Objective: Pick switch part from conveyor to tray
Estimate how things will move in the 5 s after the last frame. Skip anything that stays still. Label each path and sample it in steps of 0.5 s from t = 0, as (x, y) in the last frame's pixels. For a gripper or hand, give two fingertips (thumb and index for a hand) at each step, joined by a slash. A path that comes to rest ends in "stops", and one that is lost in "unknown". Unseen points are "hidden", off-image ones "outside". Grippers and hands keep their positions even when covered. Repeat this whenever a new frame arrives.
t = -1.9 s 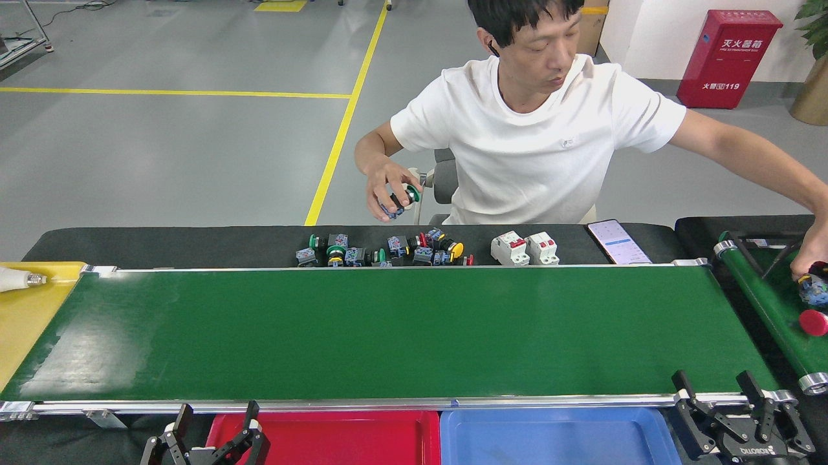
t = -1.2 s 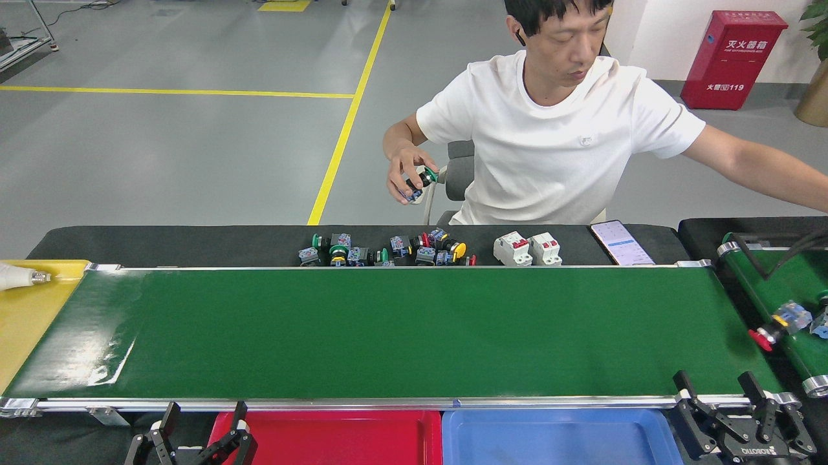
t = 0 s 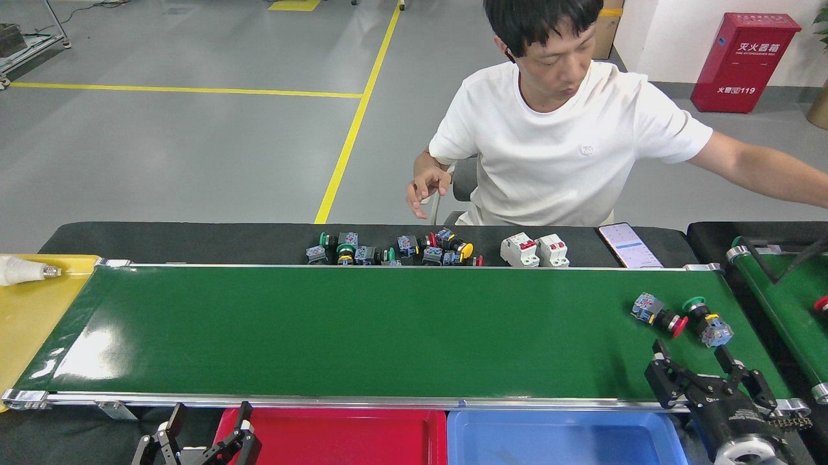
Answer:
red push-button switch: (659, 314) (630, 314) (598, 309) (578, 306) (488, 364) (393, 438) (374, 452) (371, 453) (371, 453) (371, 451) (364, 452)
green push-button switch: (708, 322) (679, 321) (645, 306) (616, 300) (588, 301) (560, 302) (533, 302) (501, 301) (473, 301) (444, 299) (406, 299)
red push-button switch: (824, 311) (809, 321) (749, 336) (711, 338) (676, 336) (645, 338) (618, 337) (584, 336) (553, 335) (521, 331) (480, 332)
red push-button switch: hidden (825, 303) (807, 313) (760, 328) (714, 333) (683, 335) (656, 335) (622, 333) (590, 332) (556, 327) (515, 328)
green push-button switch: hidden hidden hidden hidden (818, 309) (803, 314) (753, 336) (706, 343) (675, 343) (641, 341) (603, 336)
white circuit breaker: (519, 251) (520, 251) (523, 247) (535, 232) hidden hidden (823, 315) (807, 318) (781, 320) (730, 328) (687, 323)
white circuit breaker: (551, 251) (551, 251) (552, 251) (552, 251) (549, 250) (552, 250) (551, 250) (547, 249) (547, 249) (544, 249) (534, 247)
red push-button switch: (462, 258) (464, 258) (490, 256) (488, 258) (485, 257) (496, 241) (566, 204) (761, 187) hidden (824, 296) (795, 292)
red push-button switch: (431, 251) (434, 251) (453, 252) (455, 253) (453, 253) (462, 252) (544, 235) (761, 232) hidden hidden (827, 293)
red push-button switch: (408, 247) (410, 247) (437, 254) (438, 253) (437, 253) (446, 251) (524, 237) (727, 239) hidden hidden hidden
yellow push-button switch: (454, 243) (456, 243) (473, 244) (471, 245) (468, 245) (477, 241) (481, 218) hidden hidden hidden hidden
hand on the left: (444, 191)/(426, 200) (467, 225)/(436, 238) (491, 242)/(488, 255) (487, 245)/(479, 261) (479, 243)/(473, 262) (492, 236)/(487, 251) (562, 211)/(566, 214) (750, 220)/(781, 199) outside outside outside
hand on the right: outside (529, 226)/(525, 246) (522, 229)/(524, 247) (529, 211)/(533, 228) outside outside (739, 219)/(758, 235) (577, 217)/(568, 225) outside outside outside
robot's left gripper: (190, 407)/(250, 407) (191, 406)/(251, 407) (193, 406)/(252, 407) (190, 406)/(249, 407) (188, 407)/(247, 409) (189, 408)/(248, 410) (186, 408)/(246, 409) (181, 410)/(241, 411) (206, 394)/(264, 403) (310, 333)/(360, 355) (355, 304)/(402, 324)
robot's right gripper: (720, 350)/(662, 345) (676, 331)/(622, 327) (613, 305)/(580, 302) (576, 305)/(571, 305) (499, 342)/(493, 344) (427, 399)/(386, 443) (551, 308)/(498, 316) (713, 364)/(651, 359) (649, 345)/(593, 346) (549, 321)/(502, 326) (506, 329)/(461, 339)

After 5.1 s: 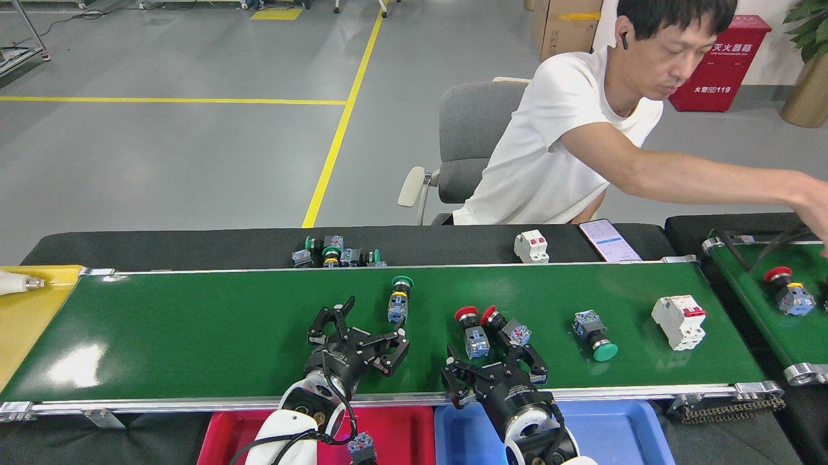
green push-button switch: (399, 300) (371, 298) (352, 316) (313, 389) (341, 430) stops
red push-button switch: (472, 332) (443, 332) (422, 364) (386, 442) stops
red push-button switch: (507, 328) (479, 328) (452, 328) (429, 330) (402, 331) (372, 331) (345, 330) (316, 328) (290, 324) (257, 359) (281, 427)
green push-button switch: (595, 335) (564, 335) (535, 335) (513, 339) (488, 340) (456, 341) (429, 341) (397, 340) (363, 341) (335, 342) (310, 341)
white circuit breaker: (679, 322) (649, 320) (620, 321) (601, 326) (577, 327) (545, 328) (518, 328) (493, 329) (505, 353) (577, 419) (596, 445)
white circuit breaker: (532, 247) (528, 245) (531, 244) (594, 239) (820, 242) hidden (822, 304) (807, 307) (782, 303) (733, 318) (707, 326)
red push-button switch: (789, 291) (761, 288) (695, 293) (647, 295) (624, 298) (596, 297) (572, 298) (541, 297) (509, 296) (484, 297) (461, 298)
red push-button switch: (827, 293) (810, 291) (786, 292) (764, 297) (704, 296) (666, 295) (643, 296) (613, 294) (581, 293) (556, 294) (534, 296)
red push-button switch: hidden hidden (819, 295) (811, 305) (786, 317) (733, 334) (708, 337) (676, 335) (641, 334) (616, 334) (592, 337)
yellow push-button switch: hidden hidden (818, 270) (809, 276) (795, 283) (787, 292) (755, 298) (667, 287) (635, 285) (612, 285) (590, 288)
red push-button switch: (378, 264) (374, 264) (374, 264) hidden hidden hidden (479, 250) (481, 249) hidden (797, 300) (777, 306)
green push-button switch: (360, 257) (356, 258) (372, 258) (431, 256) (448, 256) (460, 255) (493, 253) hidden (820, 252) hidden hidden
yellow push-button switch: (304, 258) (300, 258) (321, 258) (384, 257) (396, 256) (402, 255) (439, 246) (482, 232) (642, 230) (781, 244) hidden
green push-button switch: (331, 257) (327, 258) (342, 258) (402, 256) (419, 256) (425, 255) (459, 244) (488, 214) (653, 207) (782, 215) hidden
green push-button switch: (325, 243) (321, 244) (330, 245) hidden hidden hidden hidden hidden hidden hidden (807, 239)
hand on the left: outside (509, 208)/(500, 224) (369, 247)/(332, 262) (428, 245)/(413, 262) (440, 244)/(433, 262) (443, 247)/(432, 261) (469, 235)/(448, 246) (500, 202)/(481, 222) (660, 190)/(647, 219) (798, 198)/(789, 229) (815, 233)/(826, 243)
hand on the right: outside outside (532, 196)/(525, 207) (601, 219)/(589, 230) (820, 207)/(827, 228) (745, 225)/(754, 240) (487, 243)/(491, 260) (536, 241)/(542, 258) (771, 236)/(784, 244) outside (630, 143)/(640, 141)
robot's left gripper: (357, 303)/(403, 322) (367, 292)/(393, 302) (357, 296)/(358, 296) (314, 401)/(318, 404) (261, 400)/(316, 423) (134, 415)/(197, 410) (221, 386)/(279, 396) (280, 336)/(331, 347) (297, 315)/(313, 318) (266, 335)/(268, 335) (270, 417)/(323, 445)
robot's right gripper: (500, 337)/(455, 348) (456, 345)/(449, 347) (443, 379)/(432, 386) (434, 407)/(400, 454) (627, 321)/(578, 329) (687, 385)/(631, 389) (561, 323)/(511, 333) (483, 318)/(474, 320) (488, 332)/(484, 334) (587, 434)/(576, 444) (645, 406)/(611, 429)

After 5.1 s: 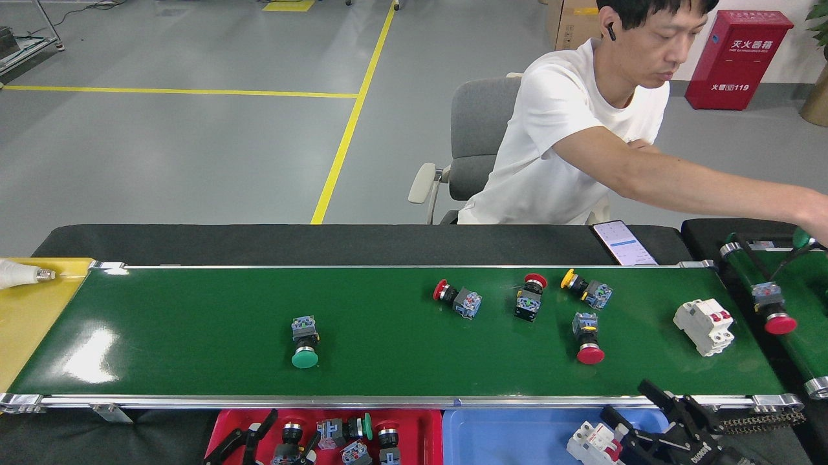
green push-button switch: (305, 341) (277, 341) (249, 338) (223, 333) (208, 323) (224, 340) (271, 407) (294, 426) (294, 428) (286, 431) (286, 431)
white circuit breaker: (704, 327) (679, 328) (647, 327) (612, 324) (585, 324) (562, 324) (555, 319) (526, 389) (493, 453) (481, 460) (480, 460)
red push-button switch: (457, 298) (432, 298) (402, 298) (371, 298) (345, 297) (324, 297) (301, 296) (275, 296) (242, 297) (207, 298) (199, 303)
red push-button switch: (530, 296) (505, 297) (475, 297) (443, 296) (418, 296) (397, 294) (372, 294) (345, 294) (314, 295) (278, 298) (255, 299)
red push-button switch: (587, 337) (559, 338) (527, 337) (493, 336) (464, 336) (442, 336) (415, 336) (385, 336) (351, 337) (315, 339) (285, 338)
yellow push-button switch: (586, 288) (562, 289) (532, 288) (500, 287) (475, 287) (455, 287) (432, 288) (404, 287) (373, 287) (339, 289) (311, 289)
red push-button switch: (772, 307) (711, 315) (677, 318) (644, 315) (618, 315) (595, 318) hidden (525, 318) (506, 316) (469, 314) (439, 313)
green push-button switch: hidden (817, 306) (781, 312) (730, 313) (705, 317) (685, 319) (661, 321) (632, 321) (597, 319) (560, 316) (530, 315)
yellow push-button switch: hidden hidden hidden (783, 302) (731, 309) (710, 317) (688, 319) (659, 319) (625, 316) (587, 312) (557, 311)
green push-button switch: hidden hidden hidden (814, 277) (798, 282) (790, 285) (755, 292) (704, 293) (657, 289) (618, 284) (590, 283)
green push-button switch: (807, 239) hidden hidden hidden hidden (823, 290) (813, 290) (764, 301) (714, 309) (676, 304) (646, 303)
hand on the left: (812, 240)/(827, 245) outside outside (602, 227)/(598, 240) (619, 232)/(617, 245) (624, 229)/(616, 242) (631, 232)/(629, 242) (624, 230)/(627, 242) (612, 228)/(617, 240) (606, 224)/(610, 235) (605, 224)/(609, 235)
robot's left gripper: (270, 417)/(323, 445) (153, 410)/(213, 409) (162, 373)/(220, 376) (194, 341)/(248, 344) (221, 311)/(224, 311) (232, 330)/(235, 331) (283, 407)/(333, 439) (149, 410)/(208, 415) (184, 327)/(238, 331) (190, 306)/(240, 305) (190, 289)/(192, 289)
robot's right gripper: (643, 389)/(608, 411) (616, 347)/(572, 355) (666, 375)/(607, 376) (650, 358)/(591, 358) (638, 340)/(582, 340) (574, 325)/(536, 328) (544, 315)/(536, 316) (537, 401)/(526, 414) (548, 402)/(517, 437) (631, 327)/(586, 333) (665, 364)/(614, 369)

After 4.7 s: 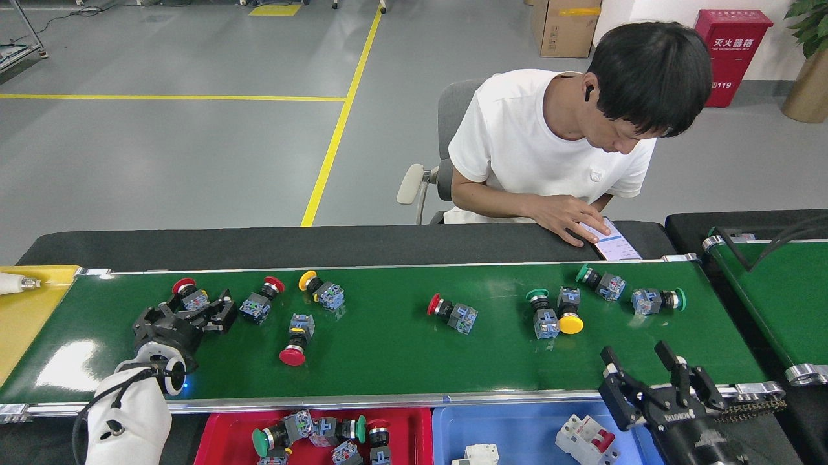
red push-button switch: (348, 456) (353, 455) (362, 453) (369, 451) (368, 452) (363, 452) (355, 452) (350, 452) (351, 454) hidden hidden
green push-button switch: (338, 430) (343, 428) (353, 425) (361, 422) (360, 423) (354, 423) (351, 422) (346, 422) (347, 425) stops
red push-button switch: (379, 444) (385, 443) (394, 441) (400, 440) (399, 440) (393, 442) (387, 441) (382, 440) (384, 442) (394, 442) (400, 440)
red push-button switch: (277, 447) (283, 446) (293, 443) (297, 440) (294, 441) (289, 442) (279, 444) (273, 444) stops
green push-button switch: (282, 433) (289, 430) (297, 424) (305, 419) (304, 420) (299, 420) (298, 416) (293, 416) (293, 419) stops
white circuit breaker: (586, 442) (592, 442) (603, 444) (613, 449) (611, 448) (603, 447) (597, 442) stops
white circuit breaker: (477, 460) (483, 461) (494, 462) (501, 463) (499, 463) hidden (484, 461) stops
red push-button switch: (190, 297) (207, 308) (266, 376) hidden hidden hidden hidden hidden hidden hidden hidden
red push-button switch: (261, 300) (250, 298) (229, 312) (208, 318) (179, 318) (145, 320) (107, 325) (71, 329) (41, 332) (14, 330) (2, 330)
red push-button switch: (298, 340) (274, 337) (273, 332) (265, 328) (235, 328) (201, 330) (163, 331) (139, 326) (207, 402) (282, 450) (314, 461)
yellow push-button switch: (322, 289) (301, 288) (286, 285) (272, 281) (244, 281) (213, 282) (177, 285) (143, 289) (118, 289) (90, 292) (58, 301)
red push-button switch: (452, 313) (429, 314) (411, 313) (393, 312) (364, 311) (330, 312) (293, 313) (257, 315) (231, 316) (202, 318) (172, 320)
green push-button switch: (542, 314) (519, 316) (502, 317) (487, 315) (457, 353) (404, 416) hidden hidden hidden hidden hidden
yellow push-button switch: (569, 310) (547, 312) (529, 314) (510, 311) (478, 346) (400, 405) (304, 441) (290, 444) (292, 446) (325, 453) (349, 459)
green push-button switch: (600, 282) (581, 284) (566, 288) (551, 290) (522, 289) (490, 288) (454, 286) (419, 285) (394, 286) (368, 287) (339, 288)
green push-button switch: (657, 301) (637, 305) (622, 310) (606, 313) (575, 312) (541, 309) (503, 306) (467, 305) (441, 307) (413, 307) (383, 308)
hand on the left: (604, 222)/(608, 234) (605, 225)/(609, 237) (616, 230)/(620, 240) (628, 233)/(632, 243) (626, 231)/(630, 242) (618, 230)/(622, 242) (609, 230)/(614, 242) (604, 229)/(613, 247) (607, 230)/(616, 249) (602, 228)/(614, 246) (593, 226)/(605, 243)
robot's left gripper: (189, 294)/(221, 292) (194, 290)/(196, 290) (289, 366)/(293, 368) (298, 409)/(346, 448) (166, 398)/(224, 405) (155, 344)/(211, 348) (151, 315)/(203, 315) (155, 318)/(158, 317) (180, 336)/(181, 337) (285, 445)/outside (151, 410)/(211, 421)
robot's right gripper: (660, 350)/(610, 355) (659, 365)/(608, 370) (546, 333)/(500, 342) (513, 311)/(484, 315) (485, 313)/(472, 317) (408, 402)/(374, 454) (480, 340)/(440, 374) (648, 347)/(597, 350) (699, 377)/(640, 378) (701, 378)/(641, 378) (728, 371)/(664, 373)

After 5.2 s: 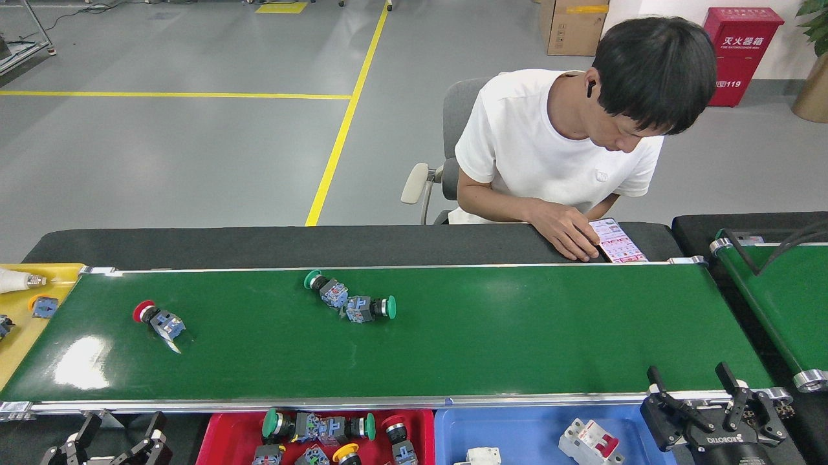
green push-button switch: (347, 429) (341, 430) (334, 433) (330, 433) (326, 433) (328, 432) (337, 430) (341, 429) (342, 429) (301, 445) (281, 453)
red push-button switch: (400, 440) (395, 440) (387, 442) (383, 442) (380, 442) (382, 441) (391, 441) (395, 440) (395, 440) (354, 449) (334, 455)
red push-button switch: (270, 447) (264, 449) (258, 453) (253, 455) (251, 456) (250, 456) hidden (264, 451) (264, 450) hidden hidden
green push-button switch: (291, 425) (285, 429) (277, 433) (271, 434) (268, 436) (271, 435) (281, 430) (285, 428) (285, 429) (240, 456) (222, 463)
white circuit breaker: (591, 443) (585, 441) (577, 438) (570, 436) (567, 434) (569, 435) (580, 439) (585, 440) (584, 440) (540, 425) (517, 417)
white circuit breaker: (480, 461) (475, 461) (467, 460) (463, 458) (460, 457) (462, 458) (471, 459) (475, 461) (475, 460) (436, 457) (417, 457)
red push-button switch: (312, 460) (307, 461) (300, 462) (296, 462) (293, 463) (296, 463) (305, 462) hidden (308, 461) hidden hidden
yellow push-button switch: (43, 307) (12, 323) (2, 333) hidden hidden hidden (6, 325) (9, 323) (8, 323) hidden hidden
red push-button switch: (159, 320) (119, 326) (77, 336) (39, 342) (17, 346) hidden hidden hidden hidden hidden hidden
yellow push-button switch: (348, 459) (343, 461) (335, 462) (331, 462) (328, 463) (331, 463) (340, 462) (344, 461) (345, 460) hidden hidden
green push-button switch: (326, 288) (289, 290) (253, 297) (218, 298) (194, 295) (210, 327) (272, 411) (307, 445) (322, 448) (286, 462) (265, 464)
green push-button switch: (370, 309) (333, 311) (296, 315) (270, 312) (248, 311) (227, 314) (220, 314) (204, 314) (172, 315) (71, 358) hidden
hand on the left: (590, 227)/(599, 243) (584, 219)/(598, 235) (573, 212)/(589, 225) (568, 213)/(579, 227) (563, 216)/(570, 232) (544, 213)/(549, 228) (504, 203)/(508, 217) (305, 232)/(299, 251) (282, 242)/(272, 257) (219, 261)/(210, 276) outside
robot's left gripper: (101, 417)/(162, 416) (99, 405)/(160, 404) (190, 338)/(243, 346) (208, 300)/(257, 304) (193, 292)/(200, 292) (201, 301)/(202, 301) (259, 391)/(261, 392) (285, 430)/outside (138, 414)/(197, 421) (46, 389)/(109, 378) outside/(2, 377)
robot's right gripper: (720, 368)/(656, 371) (718, 370)/(654, 370) (710, 367)/(648, 370) (706, 366)/(645, 370) (700, 367)/(640, 373) (707, 366)/(646, 371) (717, 367)/(655, 371) (728, 372)/(665, 375) (728, 374)/(666, 377) (698, 372)/(641, 383) (677, 381)/(625, 395)

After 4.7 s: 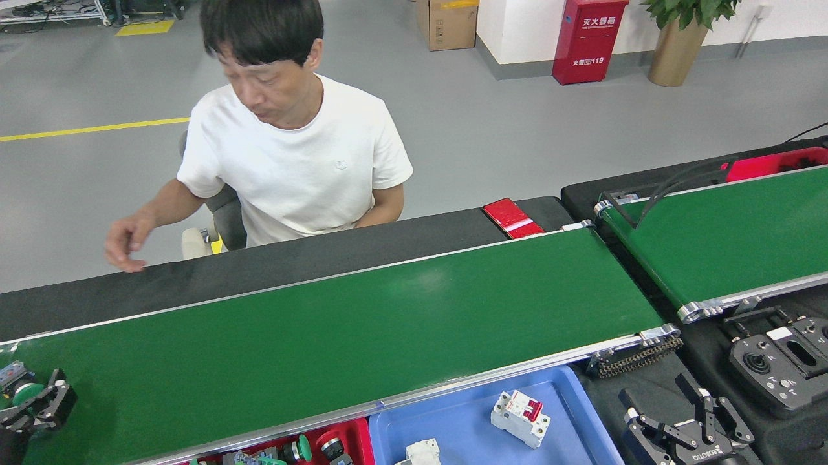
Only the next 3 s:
green push-button switch: (283, 452) (278, 455) (305, 443) (330, 434) (353, 426) stops
red push-button switch: (336, 455) (331, 456) (358, 448) (383, 444) (405, 440) (400, 440) (396, 440)
green push-button switch: (221, 462) (222, 464) (243, 454) (272, 438) (296, 425) (287, 426) (283, 428)
white circuit breaker: (520, 418) (515, 416) (544, 426) (572, 436) (596, 446) (591, 443) (587, 443)
white circuit breaker: (419, 457) (416, 456) (439, 457) (464, 459) (485, 461) (480, 461) (476, 461)
red push-button switch: hidden hidden hidden hidden (39, 249) (381, 229) (459, 256)
yellow push-button switch: hidden hidden hidden hidden (70, 260) hidden (424, 248)
red push-button switch: hidden hidden hidden hidden hidden (406, 217) (480, 245)
yellow push-button switch: hidden hidden (310, 464) (335, 461) (356, 459) stops
green push-button switch: (268, 464) (263, 464) (289, 457) (313, 451) (332, 446) stops
green push-button switch: (21, 385) hidden (80, 358) (201, 401) (301, 437) stops
hand on the left: (135, 247)/(142, 267) outside outside outside (64, 245)/(50, 265) (394, 231)/(380, 248) (468, 231)/(462, 238)
robot's left gripper: outside/(61, 377) outside (89, 353)/(92, 353) (264, 412)/(268, 415) (279, 420)/(324, 464) (143, 414)/(200, 426) (96, 433)/(157, 431)
robot's right gripper: (681, 379)/(628, 392) (677, 382)/(625, 396) (713, 393)/(657, 402) (741, 394)/(684, 398) (727, 367)/(671, 367) (712, 376)/(652, 373) (678, 370)/(619, 370)

